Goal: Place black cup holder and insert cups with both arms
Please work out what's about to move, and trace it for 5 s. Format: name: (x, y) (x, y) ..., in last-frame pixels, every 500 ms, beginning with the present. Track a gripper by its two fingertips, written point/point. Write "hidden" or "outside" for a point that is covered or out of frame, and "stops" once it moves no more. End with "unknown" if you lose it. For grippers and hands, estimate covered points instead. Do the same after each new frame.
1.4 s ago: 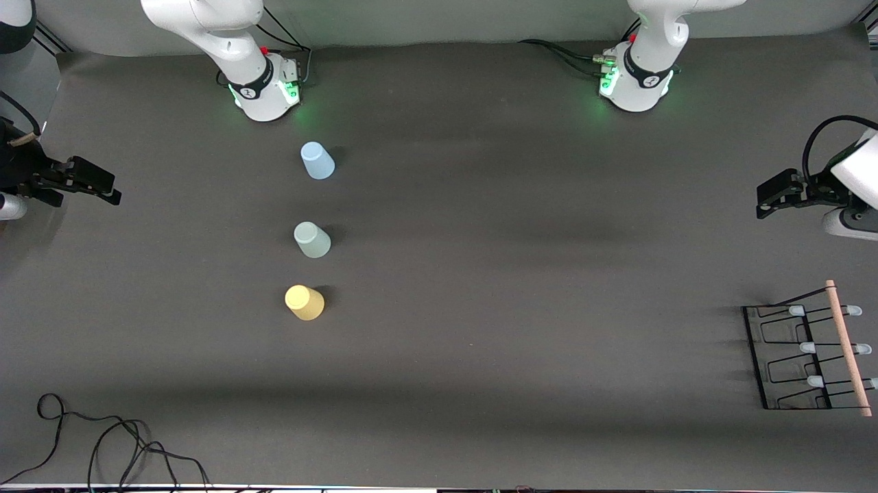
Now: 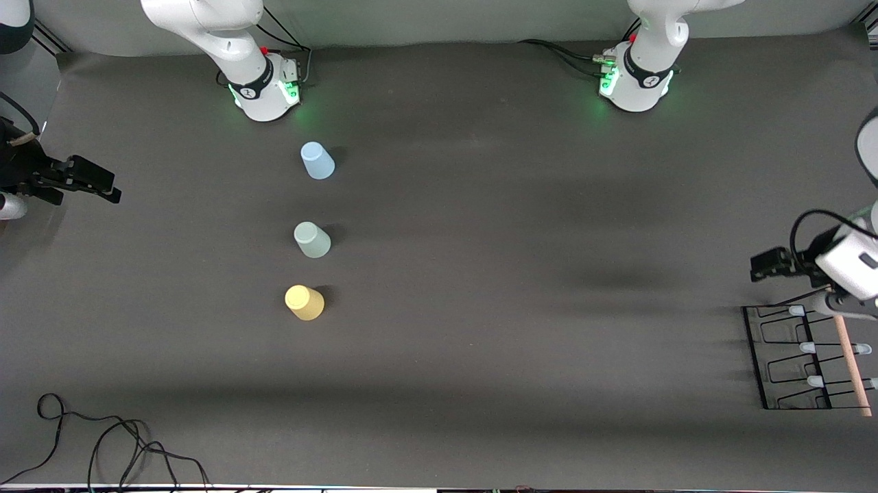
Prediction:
black wire cup holder with wooden handle: (809, 352) (809, 352) (809, 352) (810, 353) (802, 359) (768, 327) (670, 296) (569, 268) (499, 248) (456, 234) (447, 231)
robot's left gripper: (755, 278)/(811, 283) (787, 317)/(839, 316) (829, 319)/(863, 320) (832, 338)/(844, 339) (825, 345)/(834, 346) (797, 315)/(806, 317) (676, 284)/(684, 284) (553, 252)/(561, 252) (482, 220)/(489, 220) (448, 216)/(455, 216) (440, 214)/(446, 214)

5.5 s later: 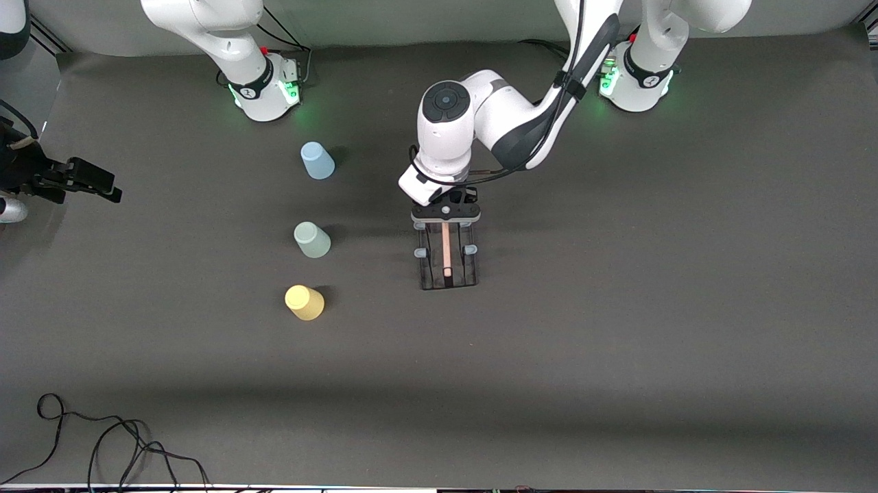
pale green cup: (311, 240) (311, 240) (311, 240) (311, 240) (311, 240) (311, 240) (311, 240) (312, 240) (336, 228) (369, 211) (401, 194)
robot's left gripper: (439, 215)/(445, 215) (429, 215)/(450, 214) (435, 223)/(479, 218) (550, 246)/(601, 240) (686, 245)/(741, 245) (724, 219)/(779, 221) (745, 220)/(805, 222) (755, 231)/(815, 233) (754, 241)/(813, 244) (757, 237)/(817, 240) (759, 236)/(818, 239)
robot's right gripper: (66, 198)/(118, 198) (92, 193)/(135, 200) (145, 196)/(187, 205) (216, 219)/(256, 228) (261, 232)/(296, 238) (276, 230)/(308, 237) (284, 233)/(316, 239) (295, 236)/(317, 240) (294, 219)/(317, 225) (350, 184)/(375, 194) (394, 174)/(418, 186)

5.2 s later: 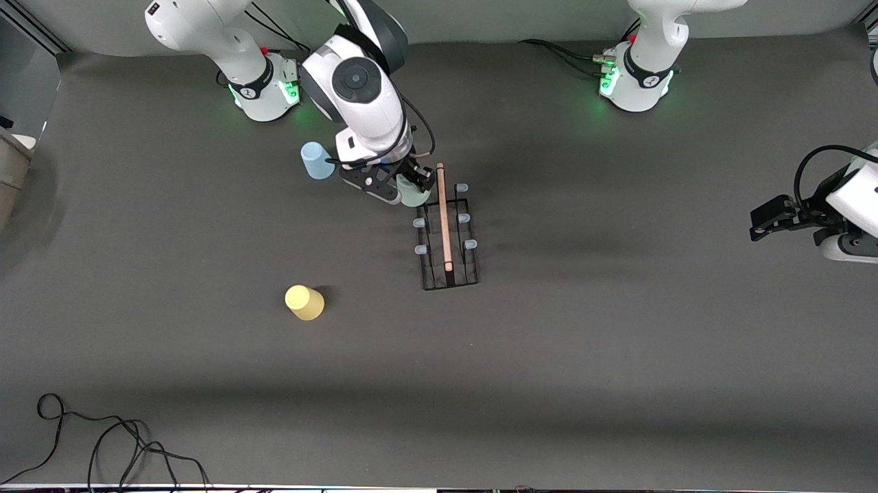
yellow cup: (305, 303) (305, 303) (305, 303) (305, 303) (305, 303) (305, 303) (305, 303) (306, 298) (319, 273) (387, 255) (410, 259)
robot's right gripper: (398, 177)/(422, 188) (400, 184)/(427, 197) (393, 186)/(426, 203) (318, 214)/(359, 226) (257, 276)/(298, 283) (272, 299)/(310, 305) (281, 301)/(317, 305) (286, 297)/(312, 299) (293, 270)/(322, 275) (371, 244)/(399, 254) (402, 249)/(428, 259)

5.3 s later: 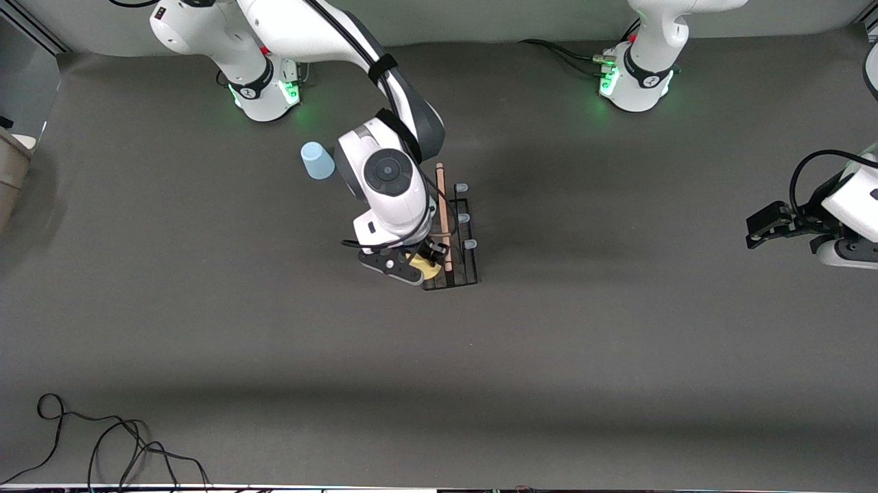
robot's right gripper: (406, 253)/(431, 262) (387, 255)/(423, 271) (291, 243)/(334, 257) (161, 219)/(207, 225) (78, 196)/(132, 199) (81, 196)/(134, 198) (83, 196)/(136, 198) (82, 199)/(133, 201) (77, 194)/(127, 195) (78, 198)/(128, 198) (76, 201)/(126, 201)

